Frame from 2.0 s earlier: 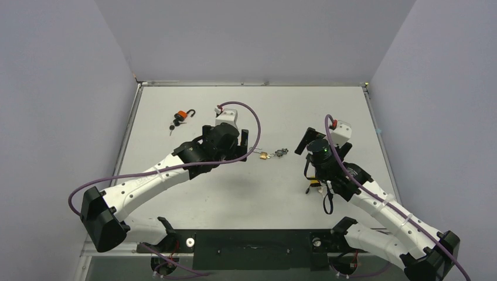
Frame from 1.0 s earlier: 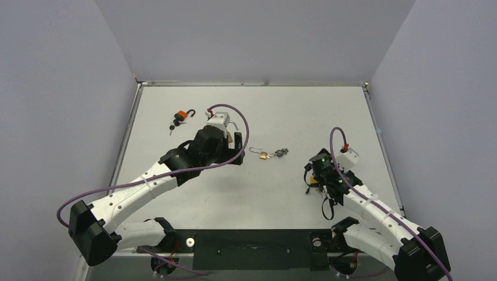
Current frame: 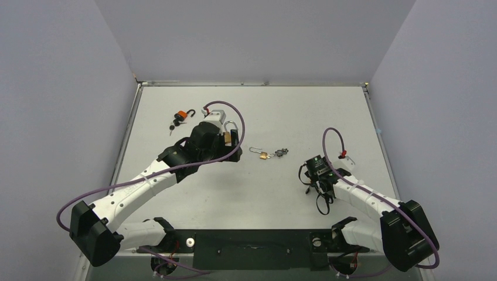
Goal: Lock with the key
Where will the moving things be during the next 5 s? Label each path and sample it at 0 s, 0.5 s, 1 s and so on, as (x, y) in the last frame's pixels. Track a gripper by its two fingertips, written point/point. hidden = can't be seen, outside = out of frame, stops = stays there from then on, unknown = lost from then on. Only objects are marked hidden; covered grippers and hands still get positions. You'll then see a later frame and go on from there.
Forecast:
yellow padlock: hidden (311, 180) (292, 168) (270, 161) (258, 159) (256, 159) (260, 163) (262, 162) stops
robot's left gripper: (219, 149)/(241, 151) (217, 149)/(239, 149) (224, 154)/(244, 154) (239, 147)/(254, 145) (246, 137)/(255, 143) (244, 129)/(250, 139) (247, 142)/(248, 156) (257, 159)/(257, 168) (252, 150)/(255, 164) (252, 154)/(254, 161) (252, 153)/(254, 159)
robot's right gripper: (314, 175)/(323, 186) (316, 176)/(321, 182) (303, 166)/(310, 171) (273, 156)/(280, 157) (253, 153)/(259, 151) (252, 154)/(257, 151) (253, 158)/(258, 154) (256, 161)/(261, 157) (257, 160)/(262, 156) stops

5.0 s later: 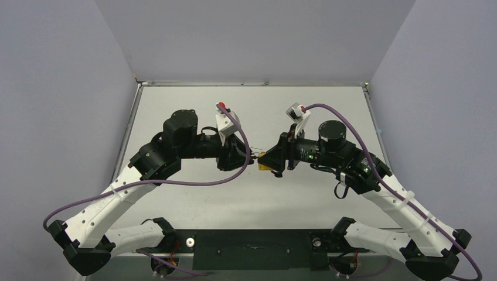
yellow padlock: (263, 161) (264, 155) (263, 153) (264, 158) (265, 158) (265, 157) (264, 155) (254, 139) (250, 132) (255, 128) (258, 128)
bunch of silver keys: hidden hidden hidden hidden hidden hidden hidden hidden (262, 133) (269, 129) (274, 131)
robot's left gripper: (252, 153)/(254, 159) (252, 149)/(255, 154) (258, 151)/(258, 151) (254, 149)/(256, 152) (254, 149)/(256, 152) (256, 151)/(258, 153) (258, 151)/(258, 151) (242, 136)/(242, 136) (236, 126)/(236, 126) (242, 129)/(242, 129) (244, 125)/(244, 125)
robot's right gripper: (259, 158)/(264, 154) (259, 153)/(265, 149) (260, 147)/(267, 144) (260, 150)/(266, 147) (262, 152)/(268, 149) (262, 151)/(269, 148) (263, 151)/(269, 147) (265, 134)/(283, 129) (275, 116)/(295, 117) (266, 129)/(274, 117) (269, 136)/(271, 120)

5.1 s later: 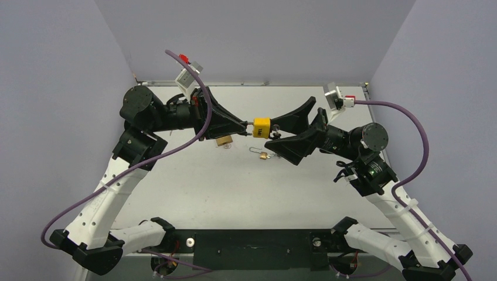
yellow padlock: (259, 128) (259, 129) (259, 128) (260, 127) (261, 126) (260, 124) (260, 122) (256, 123) (255, 126) (252, 125) (248, 125)
robot's right gripper: (266, 142)/(267, 124) (258, 135)/(260, 125) (258, 132)/(259, 128) (260, 132)/(261, 128) (260, 131)/(261, 128) (257, 130)/(258, 127) (255, 128)/(256, 125) (250, 130)/(251, 128) (248, 133)/(249, 129) (246, 133)/(247, 130) (253, 135)/(254, 126)

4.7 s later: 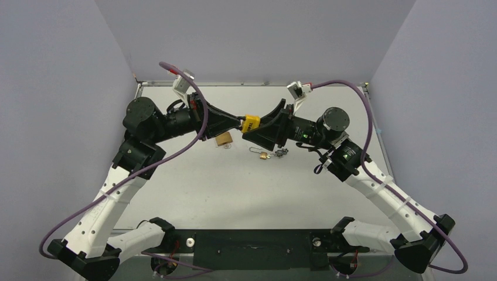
yellow padlock: (249, 125) (248, 126) (246, 127) (245, 127) (245, 127) (245, 117) (284, 152) (326, 181) (329, 183) (327, 181) (324, 179)
bunch of silver keys: hidden hidden (259, 133) (260, 136) (264, 137) (277, 143) (314, 155) hidden hidden hidden (341, 192)
robot's left gripper: (241, 120)/(241, 120) (238, 121)/(238, 121) (237, 120)/(237, 120) (236, 119)/(236, 119) (234, 121)/(234, 121) (232, 107)/(232, 107) (280, 138)/(280, 138) (319, 171)/(319, 171) (327, 179)/(327, 179) (322, 175)/(328, 176) (320, 159)/(326, 160)
robot's right gripper: (244, 134)/(245, 128) (257, 135)/(256, 126) (256, 135)/(256, 129) (257, 133)/(257, 133) (264, 134)/(264, 134) (276, 139)/(276, 139) (318, 143)/(318, 143) (341, 166)/(341, 166) (345, 185)/(345, 185) (340, 185)/(343, 190) (335, 168)/(347, 182)

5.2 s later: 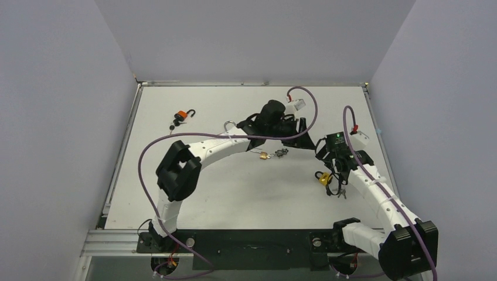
robot's left gripper: (310, 146)/(316, 147) (257, 151)/(265, 152) (221, 153)/(230, 151) (210, 148)/(218, 145) (208, 149)/(216, 145) (224, 153)/(232, 153) (239, 132)/(245, 137) (251, 138)/(255, 146) (250, 140)/(254, 146) (253, 143)/(255, 146) (254, 144)/(256, 147)
robot's right gripper: (325, 158)/(339, 170) (277, 144)/(289, 147) (262, 152)/(270, 152) (261, 154)/(267, 155) (261, 154)/(265, 155) (267, 154)/(271, 155) (266, 146)/(271, 146) (263, 148)/(268, 147) stops

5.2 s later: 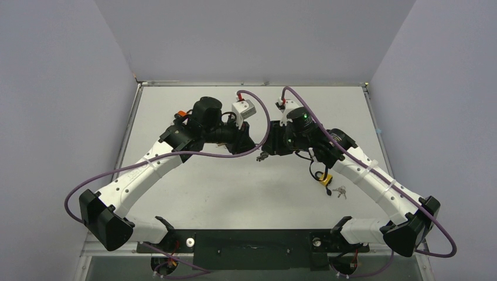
small long-shackle brass padlock with key charm: (264, 146) (262, 141) (260, 127) (261, 121) (261, 127) (260, 129) (260, 127) (259, 127) (258, 127) (257, 125) (259, 123)
robot's left gripper: (256, 145)/(256, 146) (255, 139)/(255, 139) (251, 120)/(251, 120) (246, 120)/(246, 120) (246, 123)/(246, 123) (246, 122)/(246, 122) (246, 120)/(246, 120) (246, 120)/(246, 120) (246, 120)/(246, 120) (248, 117)/(248, 117) (255, 117)/(255, 117)
robot's right gripper: (263, 148)/(267, 148) (261, 144)/(272, 143) (278, 127)/(292, 119) (267, 123)/(272, 111) (267, 126)/(267, 119) (264, 128)/(264, 122) (261, 130)/(262, 124) (260, 128)/(260, 127) (257, 128)/(257, 127) (255, 125)/(255, 124) (256, 121)/(256, 120)

